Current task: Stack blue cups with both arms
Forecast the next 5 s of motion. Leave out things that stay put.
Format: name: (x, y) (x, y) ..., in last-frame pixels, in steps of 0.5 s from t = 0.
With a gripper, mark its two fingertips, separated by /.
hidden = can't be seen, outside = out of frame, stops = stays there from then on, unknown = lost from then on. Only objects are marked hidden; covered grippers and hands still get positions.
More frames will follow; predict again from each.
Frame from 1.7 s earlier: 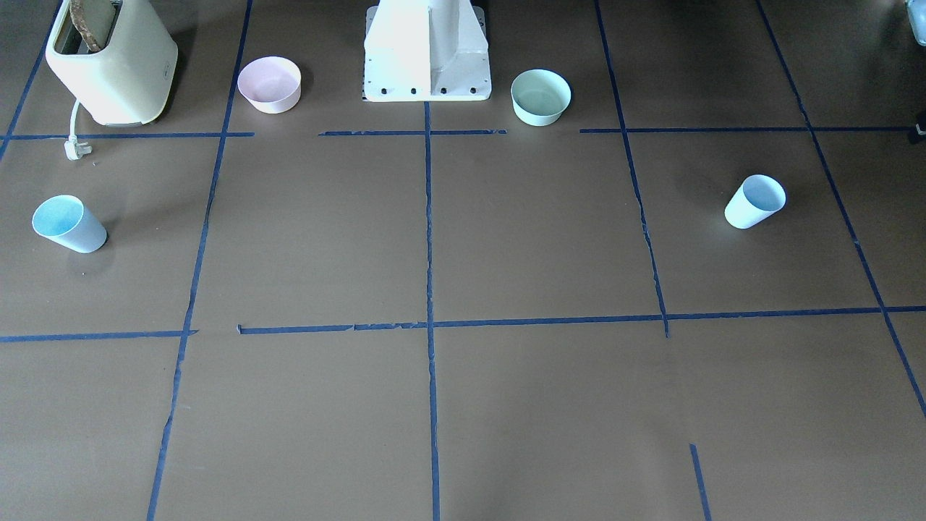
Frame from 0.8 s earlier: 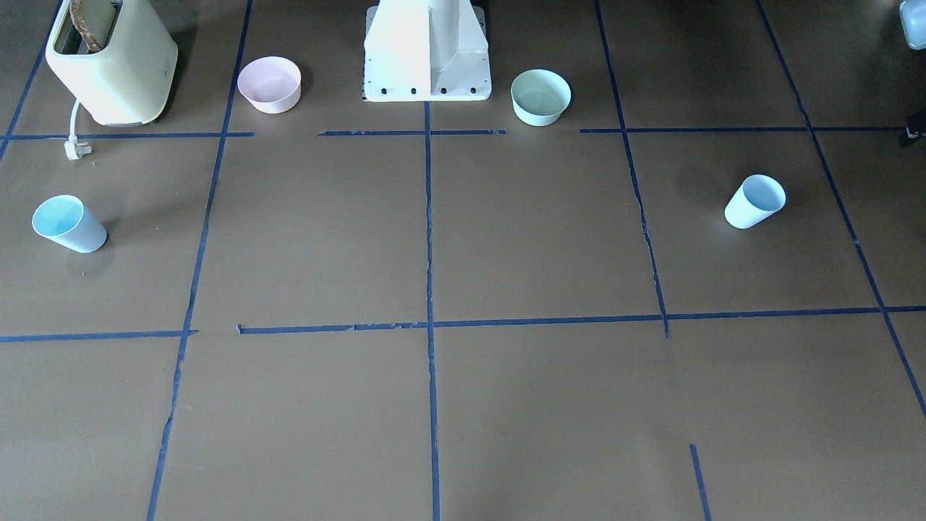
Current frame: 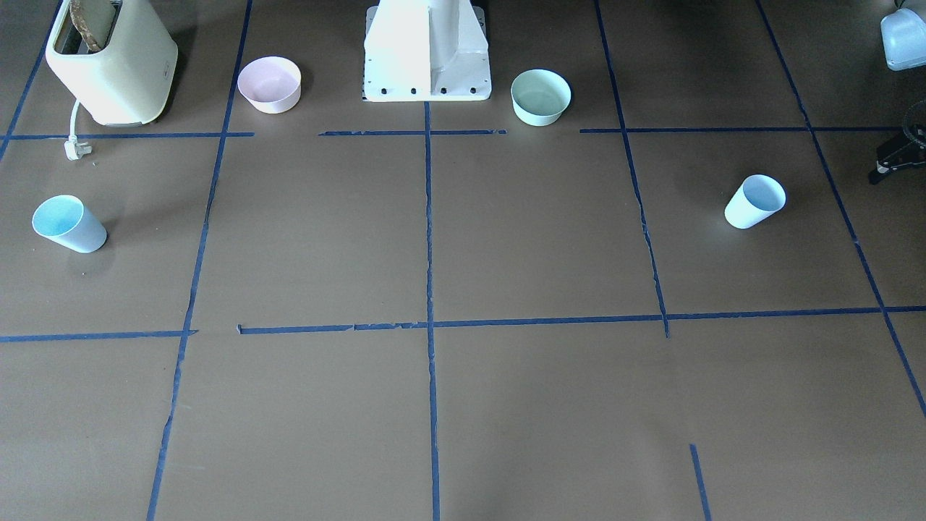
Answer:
pale blue cup: (754, 201) (754, 201) (754, 201) (752, 201) (750, 200) (747, 200) (680, 215) (585, 237) (491, 244) (430, 249) (430, 249)
robot's left gripper: outside/(873, 182) (845, 204)/(795, 198) (815, 207)/(768, 204) (800, 207)/(755, 205) (786, 210)/(760, 209) (768, 210)/(766, 209) (720, 224)/(718, 224) (570, 254)/(568, 254) (457, 263)/(455, 263) (447, 257)/(439, 257) (498, 251)/(443, 249)

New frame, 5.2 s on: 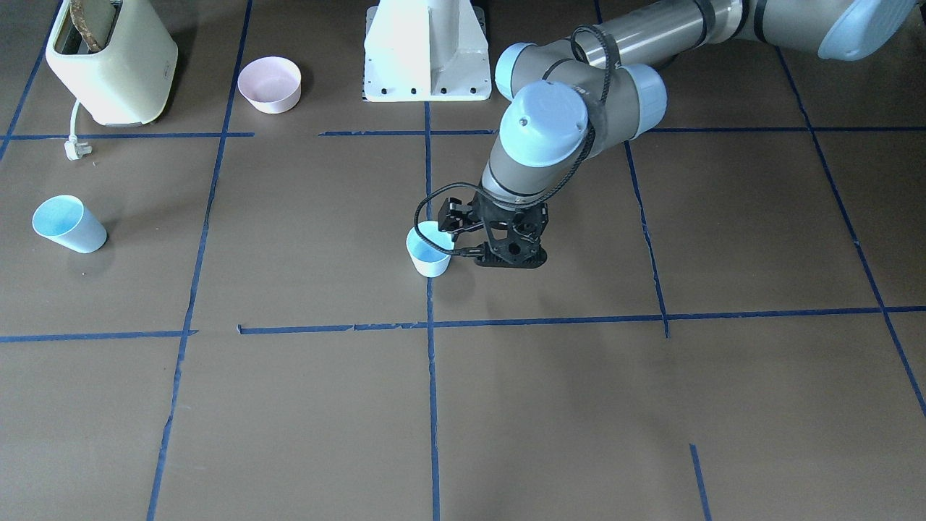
blue cup: (69, 224) (69, 224) (69, 224) (69, 224) (69, 224) (69, 224) (69, 223) (68, 219) (144, 215) (247, 210) (338, 206)
robot's left gripper: (539, 244)/(483, 239) (753, 232)/(696, 216) outside/(920, 173) outside stops
robot's right gripper: outside outside outside outside (42, 218)/outside (53, 216)/outside (61, 219)/(16, 225) (48, 225)/(40, 226) (65, 229)/(63, 229) (154, 222)/(151, 223) (335, 203)/(333, 203)

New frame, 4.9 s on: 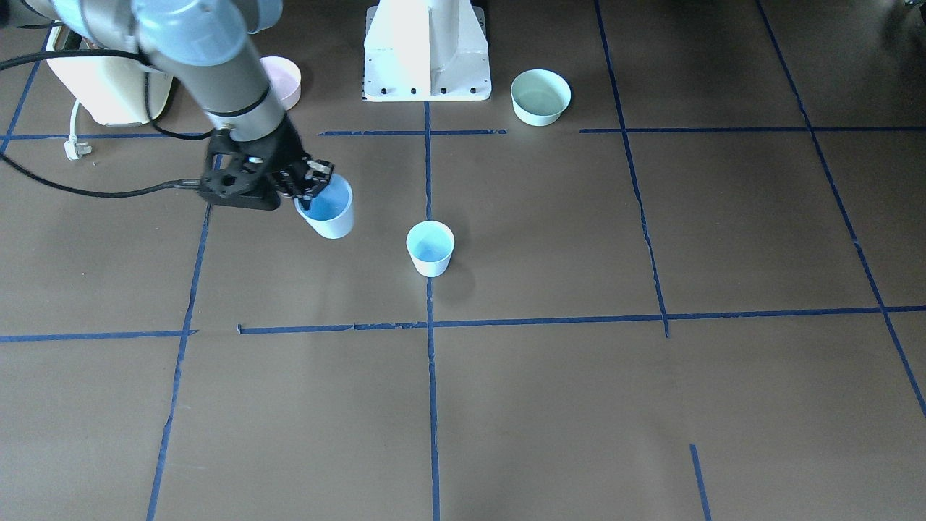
blue cup: (327, 205) (378, 209) (427, 213) (429, 223) (430, 233) (431, 239) stops
robot's right gripper: (297, 205)/(295, 205) (400, 203)/(398, 202) (407, 209)/(405, 208) (408, 214)/(406, 214) (408, 217)/(406, 216) (420, 222)/(391, 217) (412, 227)/(357, 219) (245, 253)/(183, 258) (0, 222)/outside outside outside

